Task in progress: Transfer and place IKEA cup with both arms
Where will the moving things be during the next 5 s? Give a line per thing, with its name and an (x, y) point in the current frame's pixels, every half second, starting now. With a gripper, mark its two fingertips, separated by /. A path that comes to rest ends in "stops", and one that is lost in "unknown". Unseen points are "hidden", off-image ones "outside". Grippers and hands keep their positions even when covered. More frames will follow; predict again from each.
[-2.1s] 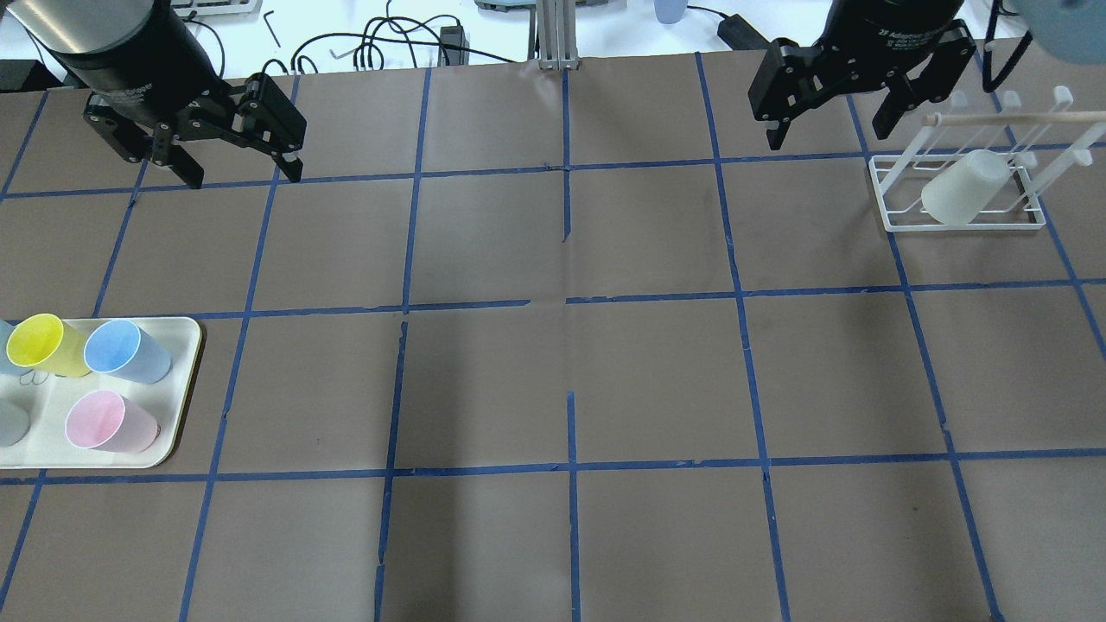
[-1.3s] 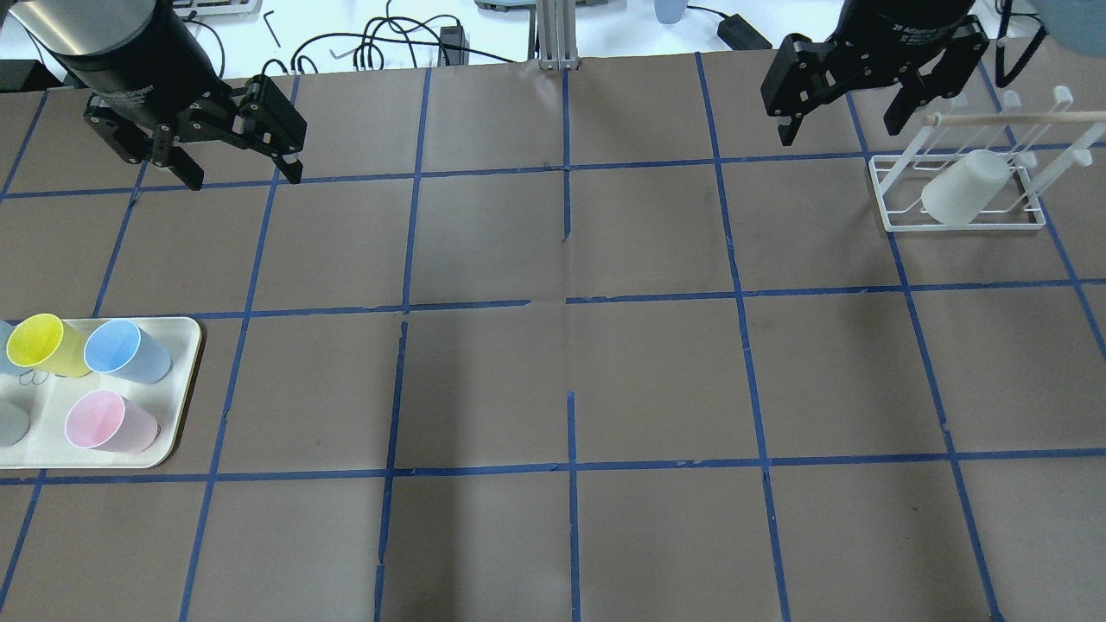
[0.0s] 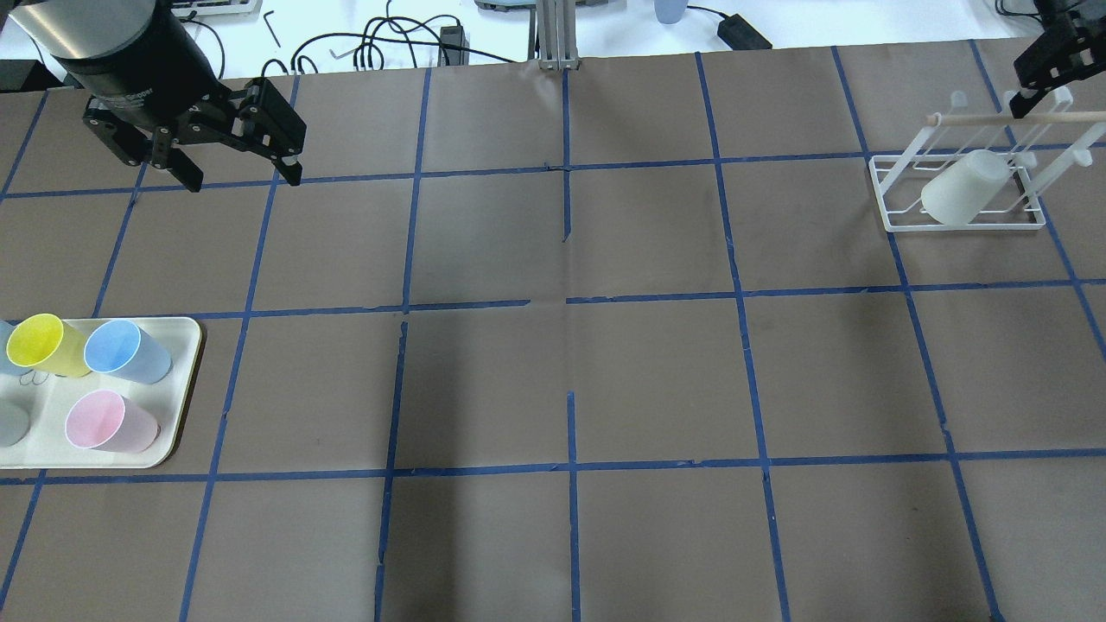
white cup: (964, 187) (964, 187) (964, 187) (964, 187) (964, 187) (964, 187) (965, 185) (966, 182) (982, 173) (1020, 164) (1052, 172)
robot's right gripper: (1018, 110)/outside (975, 139)/(1049, 138) (956, 162)/(1024, 159) (951, 168)/(1018, 164) (949, 174)/(1014, 170) (946, 180)/(1009, 176) (947, 181)/(1004, 178) (953, 181)/(998, 179) (969, 166)/(1016, 163) (1015, 155)/(1070, 150) (1059, 161)/outside

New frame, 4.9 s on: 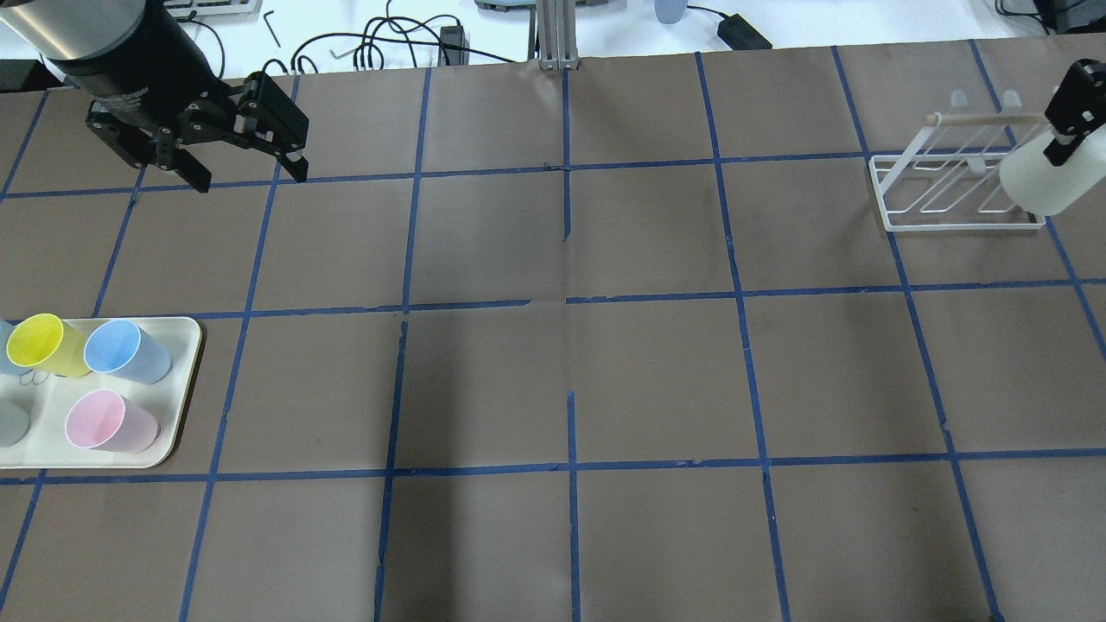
white cup: (1054, 169) (1045, 182) (951, 169) (844, 152) (756, 125) (699, 78) (642, 63) (624, 74) (617, 80) (610, 85) (609, 87)
robot's left gripper: (208, 186)/(299, 176) (242, 197)/(316, 161) (314, 239)/(360, 179) (392, 216)/(404, 136) (469, 194)/(466, 112) (503, 184)/(499, 108) (558, 179)/(549, 102) (584, 172)/(569, 93) (598, 165)/(579, 87) (611, 160)/(598, 95) (619, 141)/(613, 109)
robot's right gripper: (1054, 159)/outside (1052, 171)/outside (956, 177)/(1010, 186) (834, 159)/(871, 195) (775, 77)/(794, 146) (720, 33)/(733, 119) (666, 18)/(679, 109) (646, 30)/(660, 119) (633, 42)/(649, 130) stops

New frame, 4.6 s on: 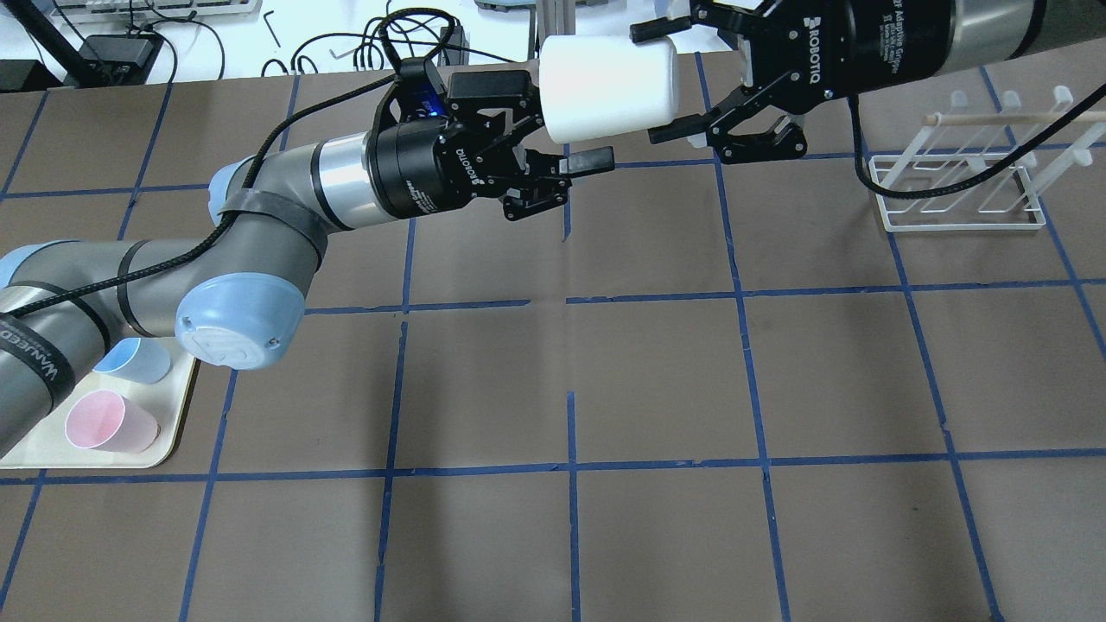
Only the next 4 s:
white cup: (608, 86) (610, 88) (611, 89) (612, 90) (613, 98) (599, 114) (544, 135) (452, 175) (361, 214)
robot's left gripper: (614, 156)/(603, 100) (620, 138)/(614, 109) (620, 126)/(619, 119) (619, 123)/(619, 119) (619, 124)/(619, 120) (609, 153)/(609, 150) (560, 156)/(561, 154) (476, 178)/(478, 177) (345, 226)/(348, 225)
robot's right gripper: (631, 43)/(647, 131) (631, 43)/(647, 132) (631, 43)/(647, 131) (635, 30)/(655, 141) (640, 19)/(661, 145) (640, 20)/(662, 145) (654, 83)/(694, 186) (713, 144)/(784, 207) (766, 149)/(854, 178)

